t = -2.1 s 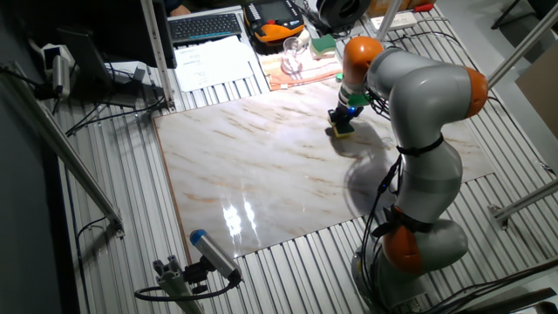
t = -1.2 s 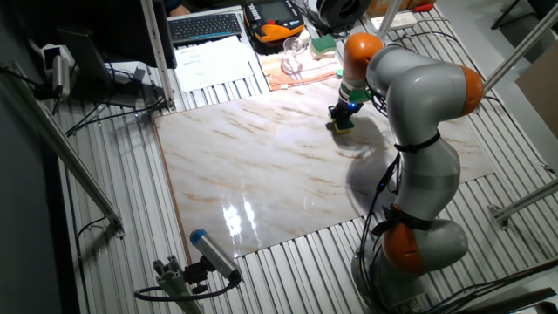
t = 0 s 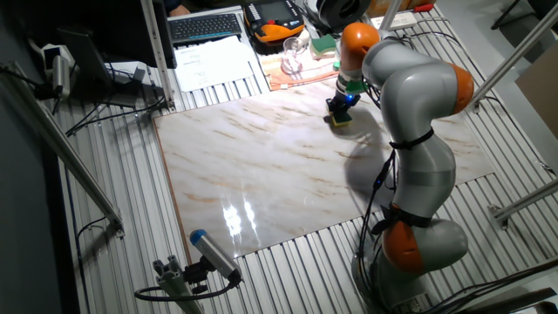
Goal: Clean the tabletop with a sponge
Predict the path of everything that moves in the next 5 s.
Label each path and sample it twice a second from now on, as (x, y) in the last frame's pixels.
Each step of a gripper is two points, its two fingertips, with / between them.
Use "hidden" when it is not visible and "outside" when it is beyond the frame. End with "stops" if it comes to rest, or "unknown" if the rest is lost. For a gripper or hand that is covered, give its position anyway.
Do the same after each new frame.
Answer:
yellow and green sponge: (339, 118) (340, 114) (341, 110) (341, 110) (342, 112) (341, 112) (337, 113) (334, 114) (331, 116) (326, 118) (320, 119)
gripper: (331, 113)/(341, 111) (330, 110)/(339, 108) (330, 105)/(339, 103) (335, 106)/(344, 103) (333, 108)/(342, 106) (332, 108)/(341, 106) (328, 109)/(337, 107) (324, 111)/(334, 109) (322, 112)/(331, 110) (316, 113)/(326, 111) (312, 115)/(321, 113)

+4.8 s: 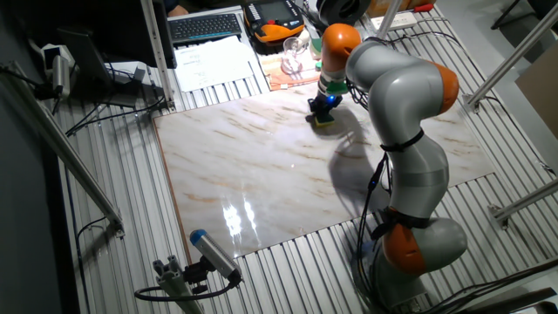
yellow and green sponge: (323, 119) (316, 120) (312, 122) (307, 123) (301, 125) (297, 126) (295, 126) stops
gripper: (314, 113)/(324, 112) (308, 116)/(318, 114) (303, 116)/(313, 114) (298, 117)/(308, 116) (293, 119)/(303, 117) (288, 120)/(298, 120) stops

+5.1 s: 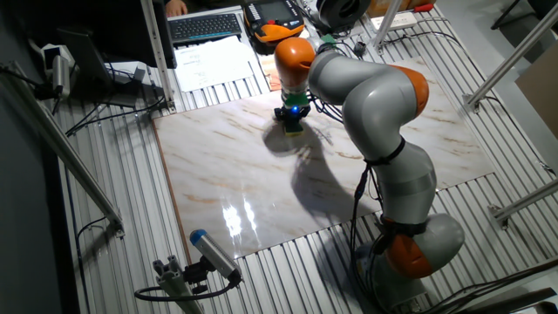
yellow and green sponge: (293, 128) (293, 128) (295, 128) (295, 128) (295, 128) (297, 128) (300, 129) (304, 130) (308, 130) (311, 131) (314, 131)
gripper: (285, 122)/(295, 120) (285, 122)/(295, 121) (285, 123)/(295, 120) (285, 123)/(294, 120) (285, 123)/(295, 120) (287, 121)/(296, 119) (290, 124)/(299, 120) (294, 125)/(303, 122) (300, 127)/(309, 123) (303, 126)/(312, 122) (305, 127)/(314, 124)

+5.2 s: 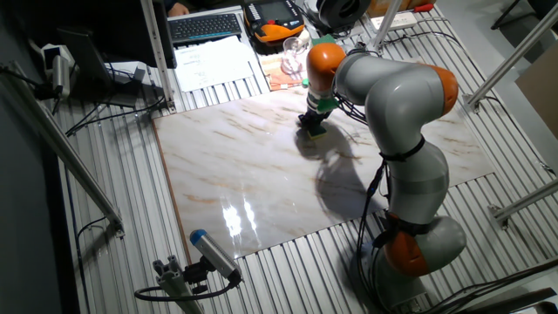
yellow and green sponge: (315, 131) (315, 132) (313, 130) (311, 129) (307, 129) (302, 128) (302, 128) (302, 128) (300, 128) (295, 128) (289, 129)
gripper: (307, 128)/(316, 124) (306, 128)/(315, 125) (305, 125)/(314, 122) (303, 125)/(313, 122) (298, 123)/(307, 121) (294, 122)/(304, 120) (293, 123)/(302, 121) (294, 122)/(303, 120) (292, 122)/(301, 119) (286, 122)/(296, 120) (282, 123)/(292, 121)

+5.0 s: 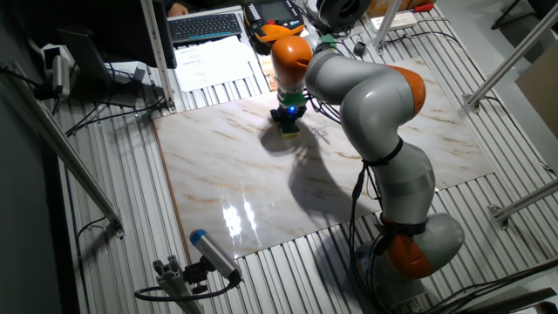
yellow and green sponge: (289, 129) (287, 130) (284, 130) (278, 132) (275, 132) (270, 134) (266, 135) (262, 138) (259, 142) (257, 145) (260, 147)
gripper: (281, 124)/(291, 122) (279, 124)/(288, 123) (275, 124)/(285, 122) (270, 126)/(280, 125) (267, 126)/(277, 125) (262, 129)/(273, 128) (258, 131)/(269, 130) (253, 134)/(263, 134) (252, 135)/(262, 135) (251, 139)/(262, 138) (252, 141)/(263, 140)

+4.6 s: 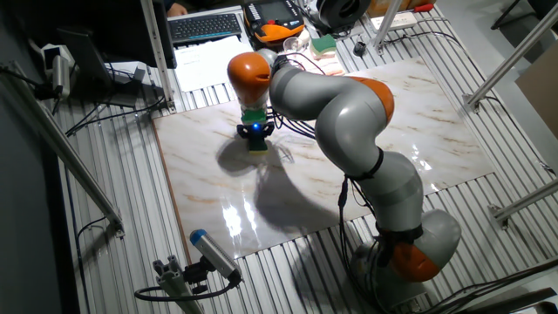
yellow and green sponge: (257, 146) (260, 147) (264, 148) (269, 148) (274, 146) (280, 144) (280, 145) (280, 146) (278, 148) (274, 149) (271, 150)
gripper: (251, 139)/(262, 138) (253, 141)/(263, 140) (257, 142)/(267, 140) (263, 142)/(273, 141) (270, 142)/(280, 140) (275, 139)/(285, 137) (271, 139)/(281, 137) (274, 140)/(283, 138) (270, 142)/(280, 140) (267, 142)/(277, 140) (264, 144)/(274, 142)

